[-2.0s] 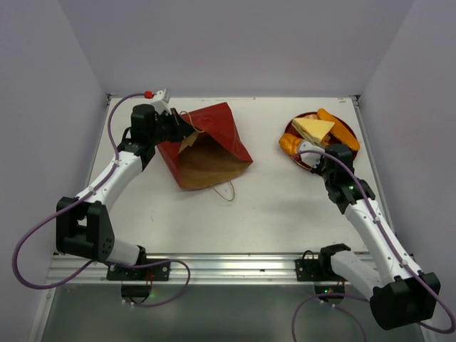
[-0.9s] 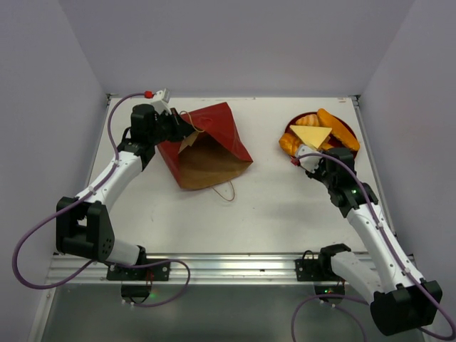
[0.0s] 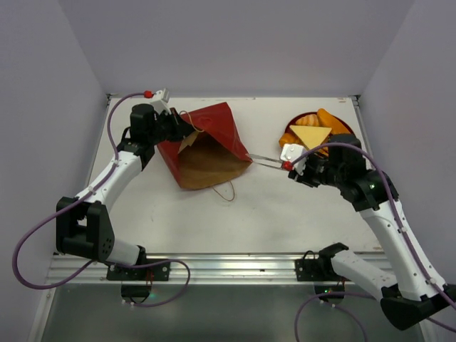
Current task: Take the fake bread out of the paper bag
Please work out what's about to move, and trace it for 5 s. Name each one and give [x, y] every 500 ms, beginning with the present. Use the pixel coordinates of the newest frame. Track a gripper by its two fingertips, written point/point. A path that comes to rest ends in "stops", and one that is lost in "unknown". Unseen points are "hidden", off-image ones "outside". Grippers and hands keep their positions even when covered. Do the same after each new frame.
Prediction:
metal tongs: [280, 165] [247, 181] hidden hidden hidden hidden hidden hidden hidden hidden hidden
robot's right gripper: [292, 173]/[294, 164] [232, 181]/[232, 173] [223, 167]/[223, 160] [219, 165]/[219, 158] [222, 158]/[222, 149] [221, 157]/[221, 147] [222, 154]/[222, 144] [221, 156]/[220, 147] [219, 155]/[219, 145] [220, 151]/[220, 149] [226, 153]/[226, 150]

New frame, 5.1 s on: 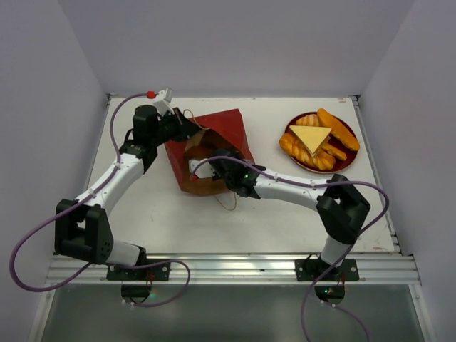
red paper bag: [209, 152] [209, 150] [208, 148] [208, 147] [208, 146] [208, 144] [207, 141] [204, 137] [201, 140] [201, 144] [202, 147]
oval orange and white bread slice: [211, 152] [210, 157] [211, 165] [212, 167] [214, 168] [220, 164] [228, 158] [257, 138] [289, 125] [322, 115] [344, 119]
metal tongs: hidden hidden hidden hidden hidden hidden hidden [292, 148] [312, 136] hidden hidden
robot's left gripper: [201, 127]/[201, 127] [201, 129]/[201, 129] [201, 127]/[201, 127] [200, 125]/[200, 125] [199, 118]/[199, 118] [199, 118]/[199, 118] [199, 118]/[199, 118] [193, 115]/[193, 115] [190, 115]/[190, 115] [191, 127]/[191, 127] [192, 128]/[192, 128]
robot's right gripper: [230, 156]/[230, 153] [236, 158]/[237, 155] [240, 170]/[240, 167] [247, 169]/[247, 166] [253, 174]/[254, 171] [260, 174]/[260, 170] [271, 172]/[272, 168] [299, 159]/[302, 157] [324, 152]/[327, 150] [352, 146]/[355, 144] [366, 150]/[369, 150]

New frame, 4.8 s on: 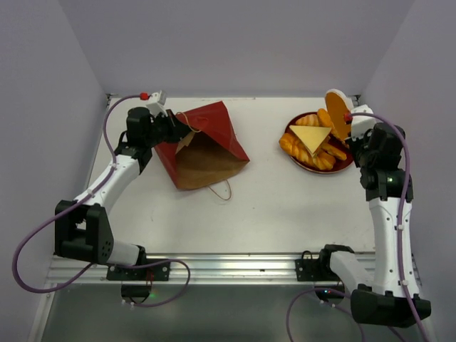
oval orange and white bread slice: [339, 115] [351, 124] [348, 128] [344, 131] [341, 134] [341, 135] stops
metal tongs: hidden [370, 153] [367, 152] [365, 154] [364, 156] [365, 155] [365, 154] [366, 153] [367, 152] [368, 146] [317, 145]
robot's right gripper: [362, 148]/[365, 147] [369, 153]/[372, 152] [366, 155]/[369, 156] [364, 157]/[366, 158] [361, 157]/[364, 158] [361, 158]/[363, 159] [362, 156]/[365, 157] [361, 154]/[366, 157] [360, 153]/[368, 157] [365, 147]/[373, 150] [317, 144]/[323, 142]

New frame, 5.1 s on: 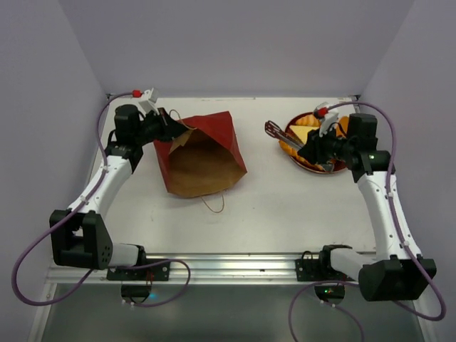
red paper bag: [200, 154] [201, 151] [204, 146] [202, 145] [203, 143] [204, 143] [204, 143] [204, 137] [208, 128] [209, 122] [210, 122]
metal tongs: [298, 146] [279, 171] [276, 180] [274, 183] stops
robot's left gripper: [187, 127]/[187, 127] [184, 121]/[184, 121] [181, 112]/[181, 112] [179, 111]/[179, 111] [179, 109]/[179, 109] [181, 109]/[181, 109] [181, 109]/[181, 109] [174, 105]/[187, 104] [166, 69]/[191, 75] [150, 90]/[178, 96] [150, 99]/[176, 104]
robot's right gripper: [298, 152]/[303, 149] [279, 176]/[283, 171] [274, 192]/[283, 181] [275, 187]/[287, 166] [270, 170]/[267, 141] [239, 184]/[226, 160] [235, 164]/[235, 164] [231, 135]/[231, 135] [227, 119]/[227, 119] [226, 116]/[227, 112] [230, 125]/[234, 99]

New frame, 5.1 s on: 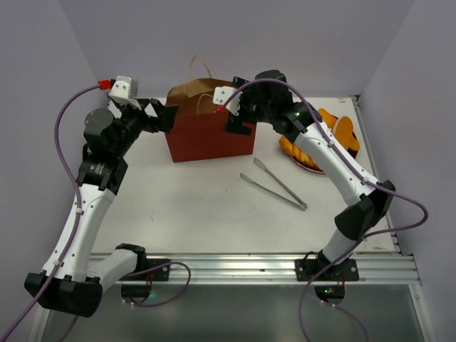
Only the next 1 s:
robot's left gripper: [150, 99]/[176, 105] [147, 120]/[174, 126] [147, 140]/[172, 145]
robot's right gripper: [232, 123]/[238, 93] [277, 124]/[303, 107] [311, 146]/[343, 139]

